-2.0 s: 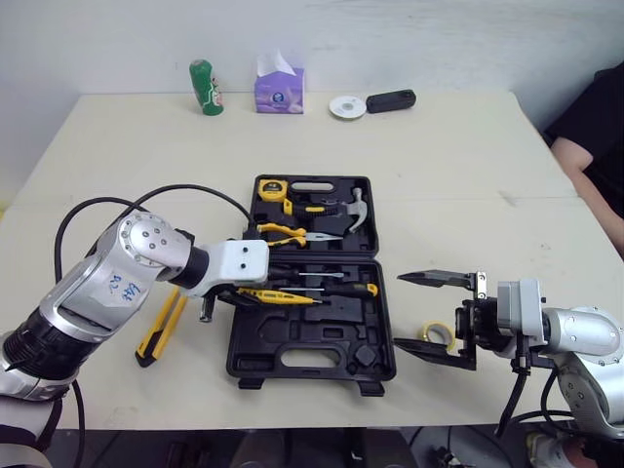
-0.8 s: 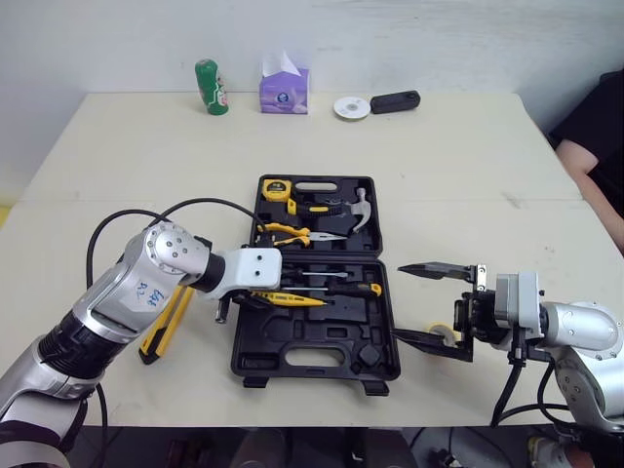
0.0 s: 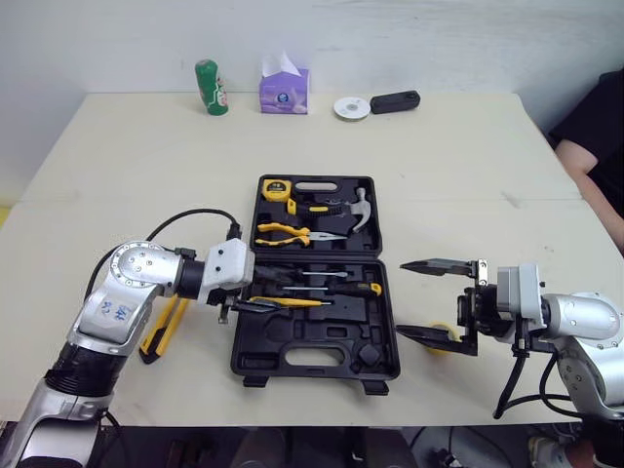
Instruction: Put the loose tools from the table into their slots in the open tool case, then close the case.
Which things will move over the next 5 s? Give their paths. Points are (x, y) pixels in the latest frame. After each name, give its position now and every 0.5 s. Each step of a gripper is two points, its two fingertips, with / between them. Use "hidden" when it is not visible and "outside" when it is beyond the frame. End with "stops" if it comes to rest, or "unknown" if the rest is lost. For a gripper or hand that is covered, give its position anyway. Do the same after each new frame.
yellow utility knife: (168, 322) (168, 322) (169, 322) (169, 322) (170, 322) (171, 324) (169, 323) (167, 324) (162, 329) stops
yellow tape roll: (442, 337) (442, 337) (442, 337) (441, 337) (440, 337) (439, 337) (438, 338) (435, 338) (430, 337) stops
left gripper: (296, 272)/(284, 307) (287, 295)/(282, 309) (285, 303)/(284, 308) (288, 299)/(286, 304) (289, 297)/(287, 302) (274, 292)/(276, 301) (181, 267)/(201, 293) (58, 302)/(89, 319) (0, 341)/(21, 347) (0, 329)/(22, 331) (59, 304)/(104, 321)
right gripper: (400, 266)/(395, 328) (400, 268)/(396, 329) (401, 269)/(396, 330) (400, 270)/(395, 331) (399, 274)/(395, 333) (418, 274)/(411, 331) (507, 259)/(485, 310) outside outside outside (578, 258)/(536, 290)

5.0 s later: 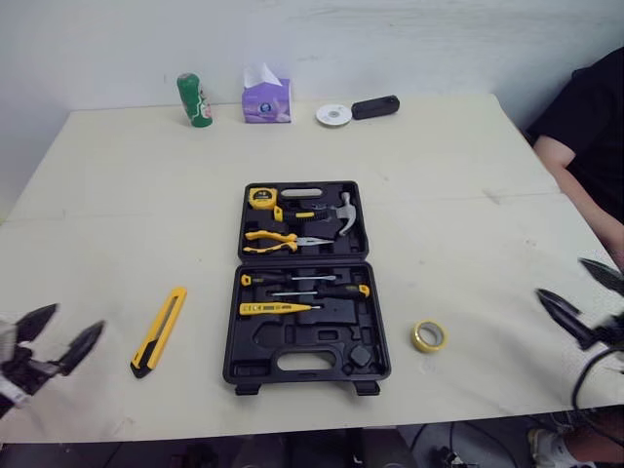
yellow voltage tester pen: (278, 308) (281, 307) (281, 307) (281, 308) (283, 306) (285, 305) (285, 305) (285, 305) (287, 305) (290, 307) (292, 310)
yellow utility knife: (159, 331) (162, 328) (162, 328) (164, 329) (169, 319) (212, 301) (295, 310) (312, 324) (314, 328) (316, 331) (317, 337)
yellow tape roll: (428, 336) (432, 339) (432, 339) (432, 339) (434, 339) (436, 340) stops
black tool case: (306, 285) (310, 285) (310, 285) (310, 285) (312, 284) (313, 284) (313, 284) (313, 284) (315, 284) (318, 285) (319, 288)
left gripper: (59, 304)/(104, 321) (136, 318)/(176, 334) (149, 324)/(189, 336) (158, 328)/(183, 334) (165, 316)/(182, 321) (204, 296)/(218, 309) (286, 300)/(290, 324) (301, 317)/(300, 339) (304, 323)/(302, 341) (315, 314)/(307, 346) (328, 307)/(315, 351)
right gripper: (578, 258)/(536, 290) (429, 234)/(412, 292) (392, 245)/(386, 314) (391, 244)/(384, 313) (393, 249)/(387, 317) (399, 264)/(397, 332) (418, 288)/(415, 354) (419, 305)/(418, 370) (417, 307)/(415, 371) (416, 302)/(412, 366) (416, 299)/(410, 362)

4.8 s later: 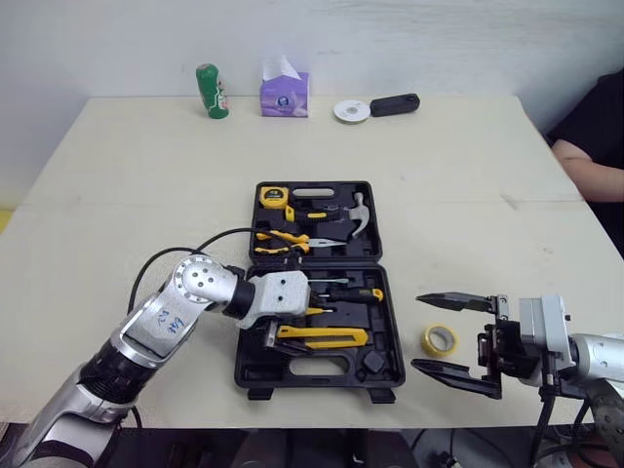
left gripper: (329, 303)/(313, 354) (328, 312)/(317, 347) (328, 321)/(321, 341) (327, 328)/(324, 336) (324, 332)/(321, 339) (321, 313)/(319, 320) (188, 250)/(213, 285) (36, 323)/(85, 331) (86, 284)/(130, 298) (178, 270)/(208, 304) (281, 263)/(293, 319)
right gripper: (415, 298)/(410, 362) (416, 299)/(410, 361) (417, 300)/(410, 361) (417, 299)/(410, 360) (416, 294)/(409, 354) (433, 285)/(420, 339) (597, 286)/(551, 321) outside (622, 300)/(568, 326) (548, 311)/(518, 349) (455, 324)/(455, 379)

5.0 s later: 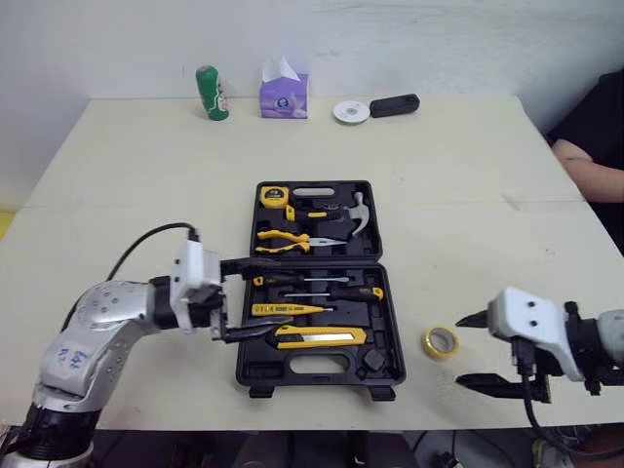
yellow tape roll: (440, 341) (446, 335) (452, 330) (443, 334) (443, 339) (435, 325) (398, 338) (378, 353) stops
left gripper: (281, 263)/(293, 319) (308, 277)/(317, 338) (334, 291)/(340, 358) (334, 292)/(339, 361) (336, 291)/(341, 361) (331, 288)/(335, 359) (319, 298)/(321, 366) (312, 307)/(314, 371) (309, 309)/(312, 371) stops
right gripper: (455, 324)/(455, 379) (450, 325)/(449, 382) (445, 327)/(443, 384) (437, 330)/(437, 376) (438, 338)/(436, 363) (433, 327)/(431, 342) (398, 338)/(398, 356) (378, 351)/(380, 371) (380, 350)/(382, 370) (381, 352)/(383, 371) (378, 333)/(385, 368)

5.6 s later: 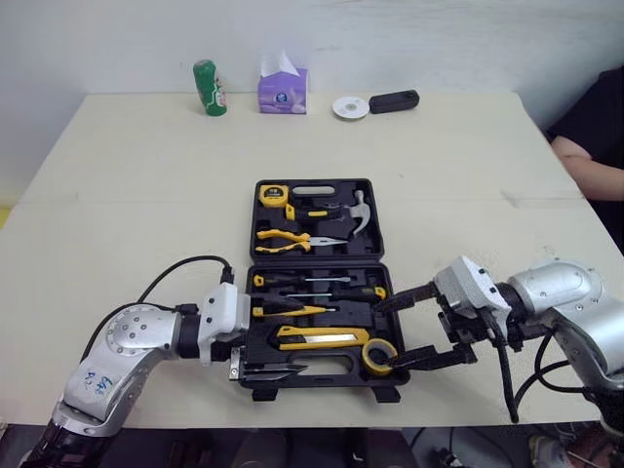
yellow voltage tester pen: (293, 311) (293, 311) (293, 311) (291, 312) (293, 310) (290, 309) (287, 308) (283, 312) (283, 326) (282, 335) (285, 338)
yellow utility knife: (318, 337) (318, 337) (318, 337) (316, 337) (317, 337) (315, 336) (312, 336) (309, 341) (308, 356) (310, 366) (312, 368)
yellow tape roll: (379, 357) (379, 358) (378, 359) (376, 358) (378, 358) (375, 357) (373, 356) (369, 364) (370, 382) (373, 390) (376, 394)
black tool case: (322, 287) (322, 287) (322, 287) (319, 288) (321, 287) (318, 286) (315, 285) (312, 291) (312, 304) (313, 311) (316, 313)
left gripper: (305, 304)/(308, 368) (295, 301)/(297, 363) (293, 301)/(295, 363) (288, 299)/(290, 361) (274, 285)/(277, 341) (263, 275)/(265, 309) (252, 265)/(253, 278) (246, 267)/(246, 271) (244, 279)/(244, 283) (237, 286)/(238, 291) (201, 257)/(219, 274)
right gripper: (373, 308)/(387, 364) (359, 337)/(361, 346) (362, 357)/(363, 364) (360, 354)/(361, 361) (370, 340)/(371, 347) (373, 307)/(374, 314) (376, 274)/(377, 281) (377, 266)/(378, 273) (378, 277)/(379, 284) (380, 285)/(381, 292) (410, 256)/(398, 276)

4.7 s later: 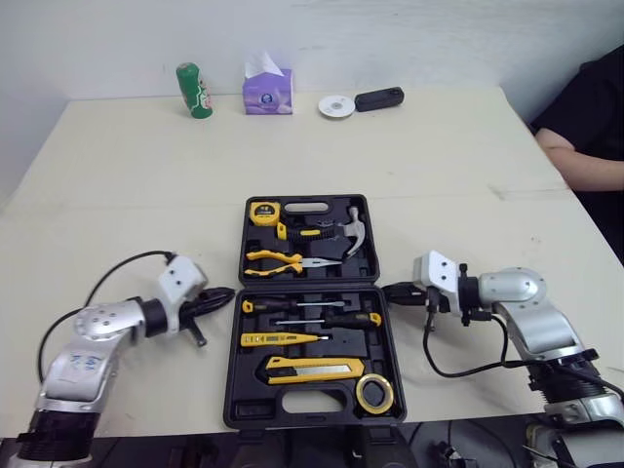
yellow voltage tester pen: (282, 339) (287, 337) (284, 338) (280, 338) (278, 338) (281, 336) (283, 334) (285, 333) (290, 319) (288, 276) (288, 269)
yellow utility knife: (310, 370) (314, 368) (312, 370) (309, 369) (308, 368) (310, 366) (311, 364) (314, 363) (319, 347) (313, 302) (312, 293)
yellow tape roll: (374, 394) (377, 394) (376, 394) (374, 392) (372, 391) (374, 389) (376, 388) (378, 385) (383, 365) (370, 320) (369, 311)
black tool case: (314, 314) (317, 313) (315, 313) (312, 312) (310, 312) (312, 310) (314, 309) (316, 308) (321, 289) (316, 232) (318, 234)
left gripper: (234, 290)/(235, 294) (179, 236)/(208, 260) (236, 250)/(238, 254) (242, 254)/(241, 260) (249, 257)/(245, 265) (254, 254)/(250, 261) (258, 253)/(254, 260) (261, 254)/(257, 261) (260, 242)/(257, 251) (254, 199)/(252, 208) (243, 201)/(249, 211)
right gripper: (381, 288)/(382, 294) (429, 235)/(409, 263) (380, 250)/(378, 254) (369, 249)/(370, 255) (361, 249)/(364, 256) (362, 252)/(365, 258) (363, 252)/(366, 258) (364, 244)/(368, 251) (365, 229)/(369, 236) (375, 197)/(375, 207) (387, 202)/(380, 211)

